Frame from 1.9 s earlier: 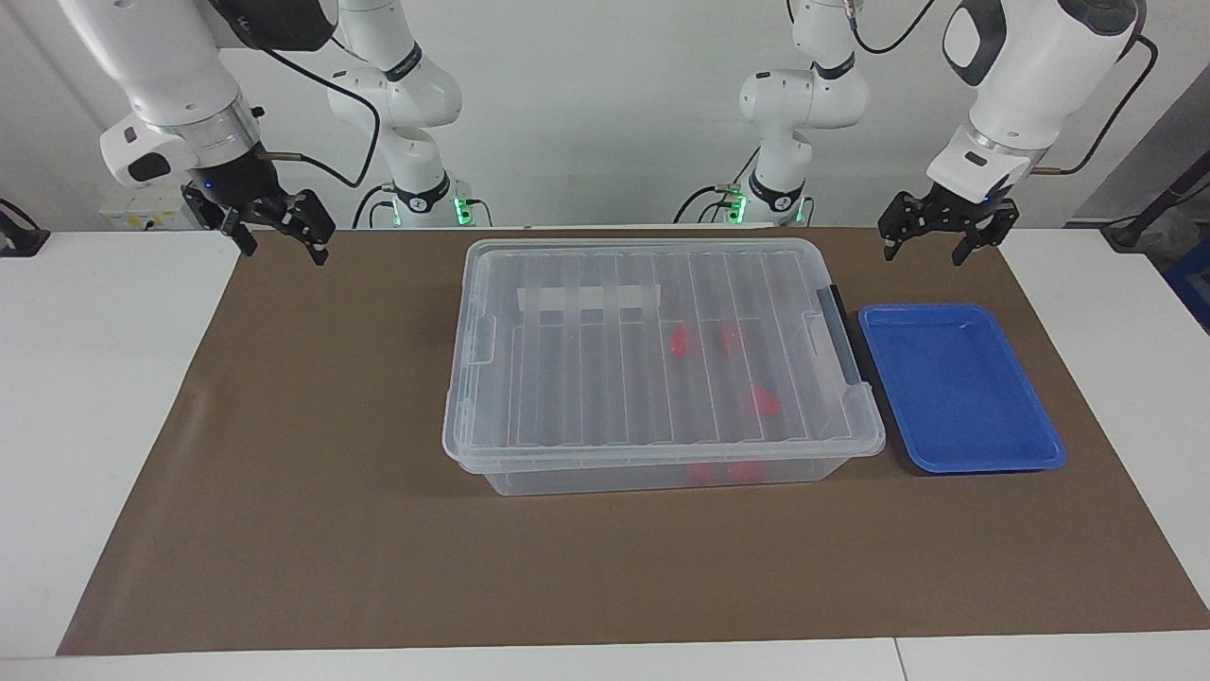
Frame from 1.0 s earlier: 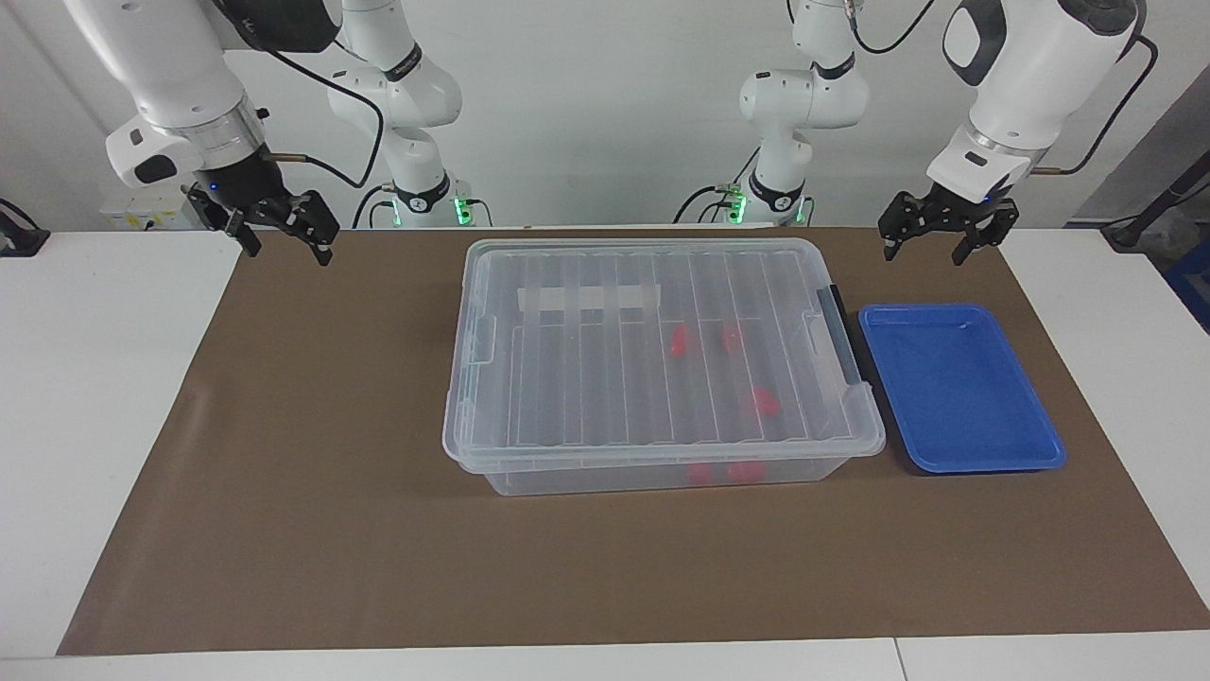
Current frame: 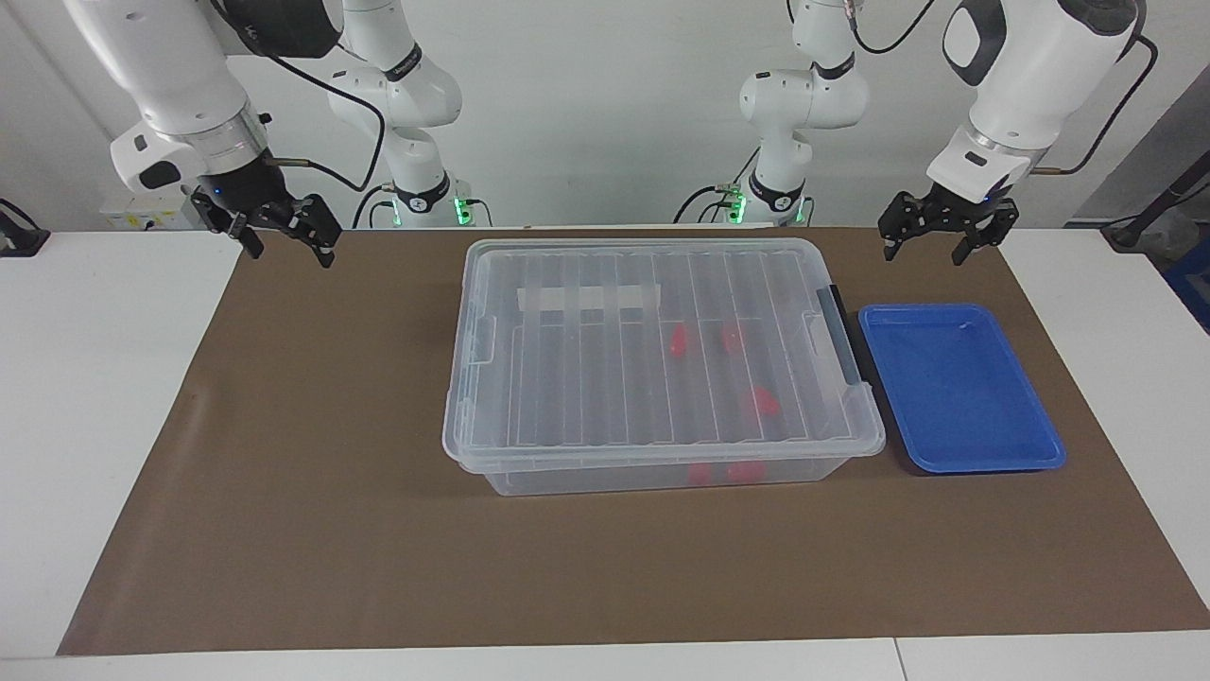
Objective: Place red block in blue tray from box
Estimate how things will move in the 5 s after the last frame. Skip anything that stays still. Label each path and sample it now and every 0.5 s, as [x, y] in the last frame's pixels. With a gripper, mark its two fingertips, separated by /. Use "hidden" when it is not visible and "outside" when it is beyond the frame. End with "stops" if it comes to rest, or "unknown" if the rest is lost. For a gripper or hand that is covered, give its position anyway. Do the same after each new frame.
robot's right gripper: [261, 253]/[327, 261] [261, 253]/[327, 261] [270, 264]/[335, 272] [286, 260]/[350, 267] [288, 263]/[352, 270] [289, 263]/[353, 269] [305, 268]/[370, 273] [390, 292]/[452, 294] [410, 301]/[469, 303] [412, 305]/[471, 308] [416, 314]/[473, 316]

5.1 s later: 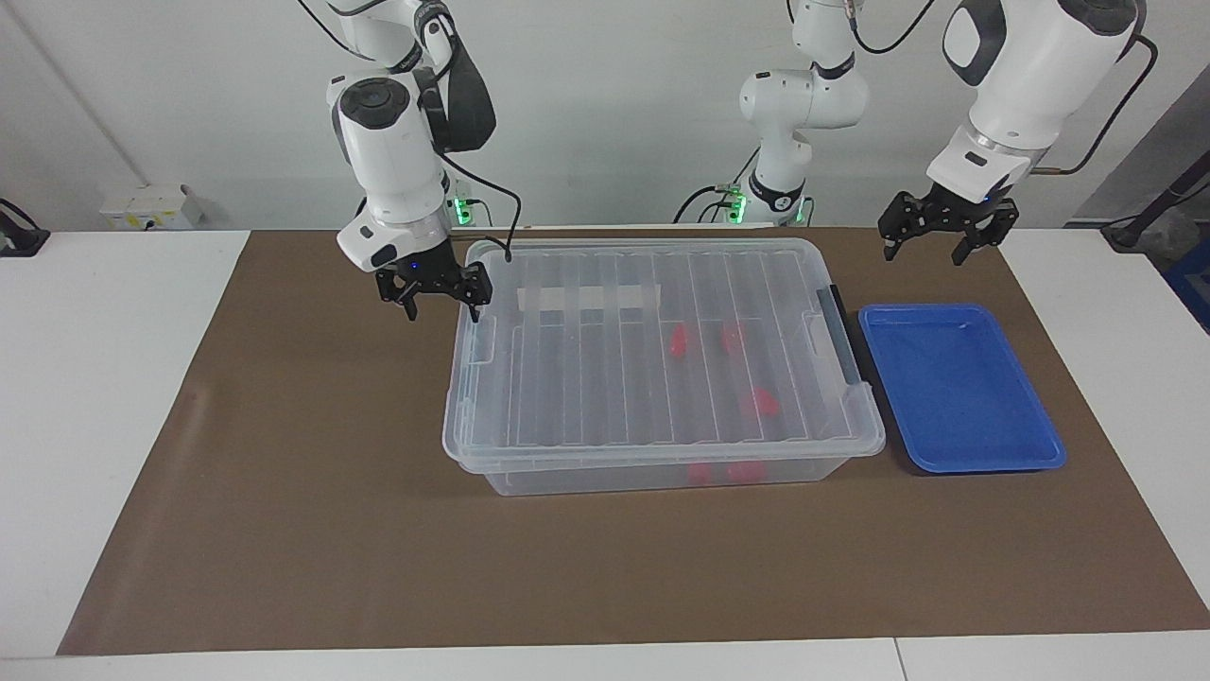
clear plastic lid: [654, 342] [654, 342] [654, 342] [637, 342] [588, 343] [535, 344] [504, 344] [496, 344] stops
robot's left gripper: [893, 255]/[956, 259] [893, 255]/[956, 259] [893, 255]/[956, 259] [893, 255]/[956, 259] [886, 256]/[948, 258] [811, 283]/[867, 275] [772, 324]/[822, 312] [762, 362]/[802, 341] [769, 375]/[803, 353] [756, 398]/[788, 374] [754, 405]/[784, 380]
robot's right gripper: [416, 316]/[474, 318] [419, 326]/[476, 327] [419, 329]/[472, 331] [400, 332]/[453, 336] [344, 339]/[398, 343] [295, 339]/[350, 344] [266, 338]/[322, 343] [260, 337]/[315, 343] [255, 336]/[311, 342] [249, 326]/[308, 332] [312, 289]/[374, 296]

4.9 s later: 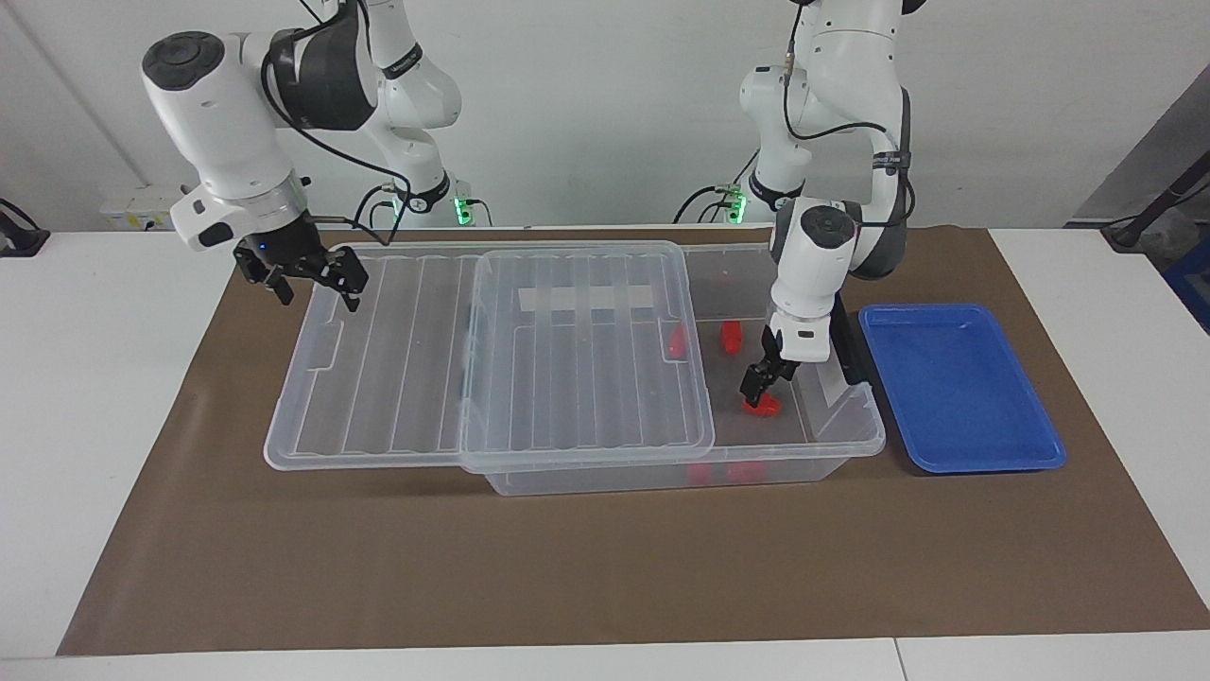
robot's left gripper: [754, 405]/[785, 380] [753, 405]/[784, 380] [746, 403]/[777, 379] [752, 405]/[790, 386] [761, 422]/[810, 412] [748, 422]/[801, 419] [740, 415]/[790, 411] [741, 415]/[790, 411] [748, 418]/[780, 415] [753, 419]/[771, 417] [754, 409]/[773, 406]
robot's right gripper: [290, 300]/[352, 306] [310, 253]/[377, 260] [291, 256]/[358, 264] [283, 254]/[349, 264] [272, 249]/[338, 259] stops

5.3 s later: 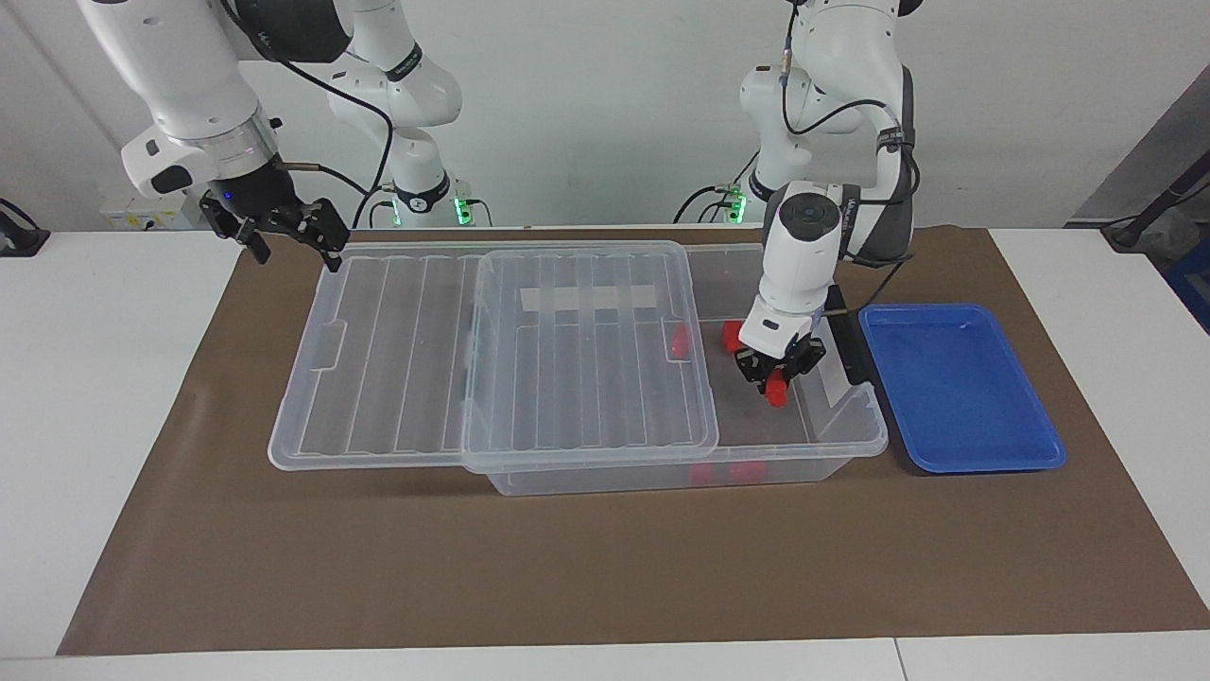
red block: [775, 390] [787, 347] [868, 308] [975, 284] [983, 324] [967, 344] [966, 362] [947, 393] [937, 398] stops
robot's left gripper: [764, 389]/[783, 386] [773, 349]/[793, 345] [837, 292]/[858, 289] [971, 275]/[993, 274] [970, 319]/[991, 319] [946, 346]/[966, 345] [965, 355]/[985, 356] [929, 396]/[948, 396] [926, 397]/[947, 397] [916, 394]/[966, 393] [934, 378]/[988, 377]
robot's right gripper: [267, 258]/[334, 266] [267, 256]/[333, 264] [266, 254]/[333, 262] [261, 253]/[326, 263] [261, 253]/[326, 263] [261, 253]/[326, 263] [261, 253]/[326, 263] [261, 254]/[327, 263] [271, 302]/[297, 307] [279, 341]/[280, 341] [292, 347]/[292, 347]

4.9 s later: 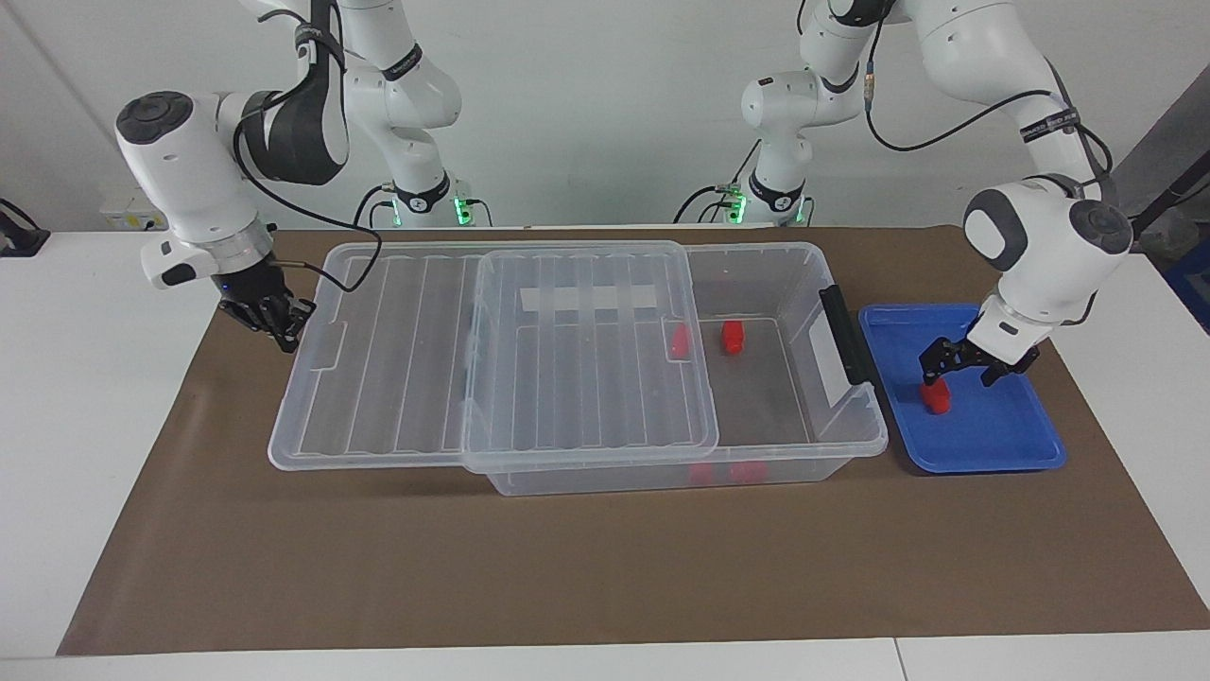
clear plastic lid: [495, 344] [506, 344] [544, 344] [591, 342] [622, 342] [635, 342] [648, 342] stops
robot's left gripper: [933, 381]/[987, 380] [902, 338]/[956, 333] [891, 257]/[945, 254] [886, 226]/[943, 223] [887, 238]/[945, 235] [881, 262]/[940, 260] [870, 251]/[931, 250] [868, 258]/[930, 258] [864, 269]/[928, 270] [872, 267]/[936, 267] [879, 264]/[943, 263]
robot's right gripper: [291, 347]/[292, 347] [304, 348]/[305, 348] [344, 347]/[345, 347] [391, 340]/[391, 340] [424, 334]/[424, 334] [437, 330]/[438, 330] [451, 327]/[451, 327] [448, 328]/[448, 328] [372, 320]/[376, 321] [278, 290]/[331, 296] [238, 262]/[305, 271]

